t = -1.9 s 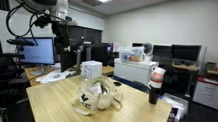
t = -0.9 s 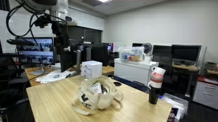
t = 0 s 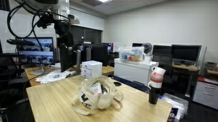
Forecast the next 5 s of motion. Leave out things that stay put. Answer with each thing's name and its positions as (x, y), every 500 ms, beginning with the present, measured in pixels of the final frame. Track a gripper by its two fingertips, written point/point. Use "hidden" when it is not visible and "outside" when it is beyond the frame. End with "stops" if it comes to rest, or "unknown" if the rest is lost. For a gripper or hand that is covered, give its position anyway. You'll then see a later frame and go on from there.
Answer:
gripper: (70, 55)/(63, 55) (80, 58)/(73, 58) (84, 59)/(76, 60) (83, 59)/(77, 60) (87, 63)/(82, 62) (95, 71)/(91, 68) (100, 79)/(97, 75) (100, 84)/(97, 80) (101, 83)/(97, 80) (100, 84)/(96, 81) (98, 90)/(95, 85)

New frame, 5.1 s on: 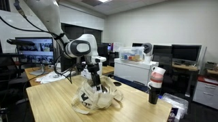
silver and red snack bag: (95, 91) (95, 91) (97, 89) (99, 87) (101, 84) (103, 70) (97, 61) (86, 66) (82, 71) (82, 76) (84, 81)
gripper: (98, 90)/(96, 86) (99, 90)/(97, 88) (99, 89)/(99, 89) (102, 85)/(102, 85) (106, 77)/(106, 77) (107, 62)/(107, 62) (100, 54)/(100, 54) (90, 60)/(90, 60) (86, 66)/(86, 66) (86, 67)/(85, 66) (91, 63)/(87, 61)

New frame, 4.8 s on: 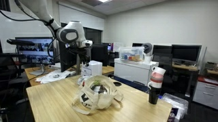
gripper: (88, 66)/(85, 64) (97, 60)/(92, 57) (101, 66)/(96, 62) (101, 76)/(96, 71) (99, 86)/(93, 81) (100, 89)/(94, 84) (104, 87)/(97, 82) (101, 85)/(95, 81) (100, 85)/(96, 81) (99, 84)/(99, 84) (101, 85)/(99, 83)

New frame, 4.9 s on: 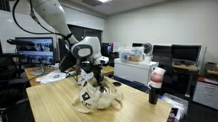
gripper: (100, 85)/(99, 84) (102, 86)/(98, 82) (102, 86)/(97, 81) (104, 85)/(99, 80) (101, 83)/(96, 78) (98, 83)/(94, 78) (98, 86)/(93, 81) (99, 88)/(94, 83) (99, 87)/(97, 84) (98, 86)/(98, 86) (99, 84)/(99, 84)

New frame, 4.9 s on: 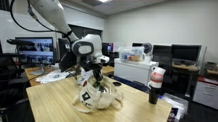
green snack packet: (95, 85) (95, 76) (95, 67) (92, 61) (83, 64) (81, 72) (76, 79) (72, 85) (69, 89) stops
gripper: (99, 85)/(98, 85) (102, 78)/(102, 77) (102, 64)/(102, 64) (97, 51)/(97, 51) (86, 57)/(86, 57) (86, 63)/(85, 62) (90, 61)/(86, 57) (96, 57)/(91, 52) (99, 68)/(94, 62) (97, 82)/(92, 76) (103, 85)/(97, 80)

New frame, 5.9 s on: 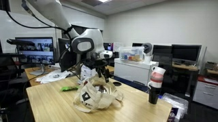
slim gray snack packet: (96, 90) (96, 90) (96, 91) (96, 91) (96, 91) (96, 91) (96, 89) (97, 82) (95, 74) (94, 66) (93, 60)
gripper: (107, 82)/(101, 78) (105, 87)/(99, 82) (103, 90)/(97, 84) (100, 92)/(96, 86) (99, 92)/(96, 88) (98, 91)/(97, 90) (98, 89)/(98, 89) (102, 78)/(102, 78) (106, 66)/(106, 66) (104, 56)/(104, 56) (92, 56)/(92, 56)

